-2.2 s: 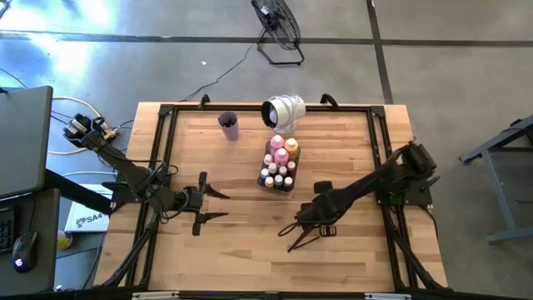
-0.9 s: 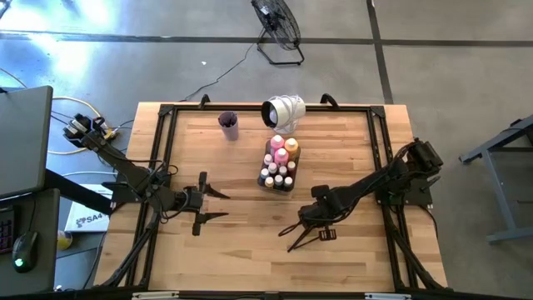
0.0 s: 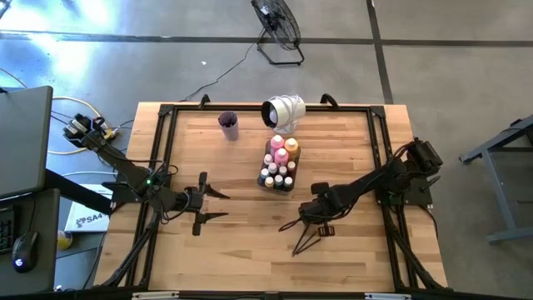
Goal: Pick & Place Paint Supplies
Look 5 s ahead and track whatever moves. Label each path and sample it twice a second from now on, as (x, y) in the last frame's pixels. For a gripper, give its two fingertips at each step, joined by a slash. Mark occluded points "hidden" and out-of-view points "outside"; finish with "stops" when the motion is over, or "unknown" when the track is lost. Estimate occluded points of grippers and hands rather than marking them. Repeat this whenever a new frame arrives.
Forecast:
large brown paintbrush: (305, 232) (303, 234) (302, 234) (300, 231) (298, 228) (295, 224) (292, 216) (274, 215) (258, 215) (249, 213) (250, 208)
robot's left gripper: (231, 199)/(229, 213) (231, 199)/(229, 213) (231, 199)/(229, 213) (231, 199)/(229, 213) (230, 202)/(228, 217) (230, 202)/(228, 217) (233, 196)/(232, 210) (237, 199)/(236, 206) (236, 207)/(235, 213) (240, 219)/(238, 226) (243, 222)/(241, 227)
robot's right gripper: (317, 214)/(316, 211) (315, 218)/(314, 215) (315, 214)/(313, 207) (316, 217)/(314, 210) (317, 214)/(317, 214) (316, 213)/(316, 213) (314, 203)/(314, 203) (295, 197)/(295, 197) (276, 189)/(276, 189) (271, 190)/(271, 190) (270, 185)/(270, 185)

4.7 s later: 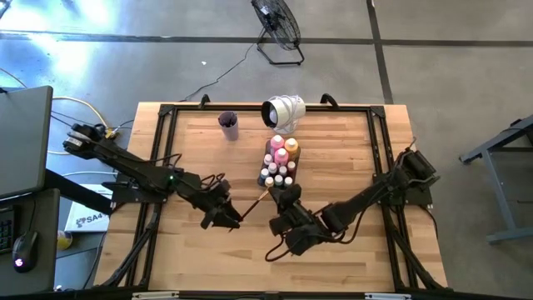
large brown paintbrush: (249, 211) (250, 206) (248, 208) (248, 209) (249, 205) (252, 198) stops
robot's left gripper: (243, 221)/(240, 227) (243, 223)/(241, 226) (241, 224)/(241, 225) (241, 226)/(241, 226) (243, 222)/(243, 222) (255, 198)/(255, 198) (257, 202)/(257, 203) stops
robot's right gripper: (270, 188)/(270, 188) (270, 184)/(270, 183) (269, 185)/(269, 185) (268, 192)/(268, 189) (281, 206)/(283, 199) (267, 204)/(269, 196) (254, 203)/(256, 195) (251, 201)/(252, 194) (249, 196)/(249, 194) stops

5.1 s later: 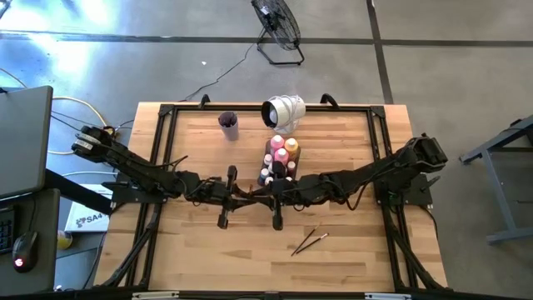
large brown paintbrush: (250, 195) (251, 196) (253, 197) (254, 197) (255, 198) (254, 196) (253, 189) (235, 174) (221, 139) (221, 116) (227, 111)
robot's left gripper: (258, 201)/(257, 203) (257, 197)/(256, 207) (250, 192)/(247, 204) (261, 190)/(260, 202) (266, 193)/(265, 201) (266, 197)/(266, 198) (265, 195)/(265, 196) (243, 174)/(243, 175) (221, 125)/(221, 126) (221, 102)/(222, 102) (230, 97)/(231, 98)
robot's right gripper: (248, 196)/(248, 195) (250, 196)/(250, 195) (253, 198)/(253, 197) (253, 198)/(253, 198) (255, 201)/(255, 200) (255, 201)/(255, 200) (254, 206)/(254, 198) (266, 210)/(266, 199) (270, 209)/(270, 202) stops

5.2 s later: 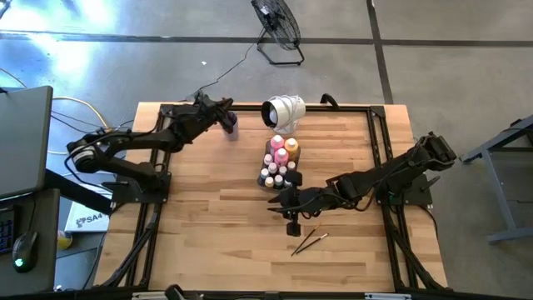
thin paintbrush with gold ferrule: (306, 240) (306, 240) (306, 240) (306, 240) (307, 239) (309, 237) (311, 236) (322, 190) (331, 155) (331, 133) (330, 123)
robot's left gripper: (232, 99)/(233, 100) (231, 98)/(234, 101) (236, 109)/(238, 115) (236, 145)/(234, 151) stops
robot's right gripper: (268, 208)/(268, 203) (269, 208)/(269, 203) (304, 225)/(304, 220) (327, 238)/(327, 234) (329, 237)/(329, 232) (327, 236)/(326, 232) (326, 239)/(326, 238) (326, 241)/(326, 241) (322, 237)/(322, 237) (332, 242)/(332, 240) (328, 248)/(329, 241)

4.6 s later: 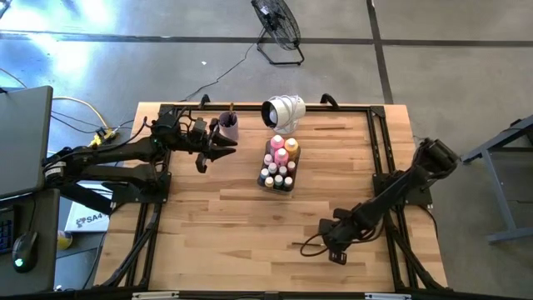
thin paintbrush with gold ferrule: (331, 128) (330, 122) (329, 116) stops
thin paintbrush with silver ferrule: (311, 245) (311, 245) (311, 245) (310, 241) (307, 232) (304, 223) (294, 211) (271, 205) (248, 208) (244, 211) (243, 213)
robot's left gripper: (238, 144)/(236, 150) (238, 145)/(237, 150) (238, 145)/(237, 150) (238, 145)/(237, 150) (238, 145)/(237, 150) (238, 145)/(237, 150) (238, 152)/(236, 157) (233, 167)/(231, 169) (228, 197)/(226, 199) (232, 206)/(231, 207) (239, 214)/(239, 216)
robot's right gripper: (331, 244)/(331, 241) (329, 248)/(330, 241) (332, 250)/(333, 245) (330, 244)/(331, 239) (330, 237)/(330, 236) (327, 229)/(327, 229) (314, 213)/(314, 213) (294, 197)/(294, 197) (268, 191)/(268, 191) (261, 196)/(261, 196) (260, 198)/(260, 198)

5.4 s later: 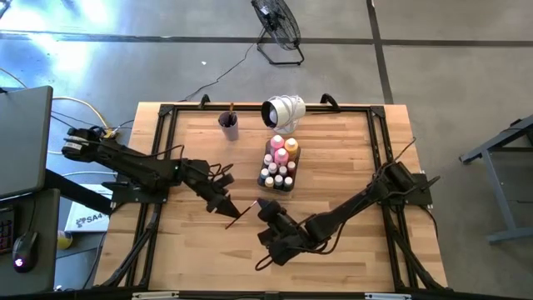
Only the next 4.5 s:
thin paintbrush with silver ferrule: (242, 214) (242, 211) (242, 211) (243, 208) (244, 205) (245, 202) (245, 192) (237, 191) stops
robot's left gripper: (240, 217)/(239, 218) (238, 222)/(237, 224) (237, 223)/(237, 223) (236, 224)/(236, 224) (238, 218)/(237, 218) (241, 213)/(241, 213) (248, 201)/(248, 201) (240, 199)/(240, 199) stops
robot's right gripper: (259, 198)/(259, 198) (259, 194)/(259, 194) (259, 194)/(259, 194) (258, 195)/(258, 195) (266, 193)/(264, 191) (271, 205)/(273, 197) (268, 213)/(269, 203) (279, 204)/(279, 199) (262, 215)/(262, 212) (250, 192)/(250, 188)

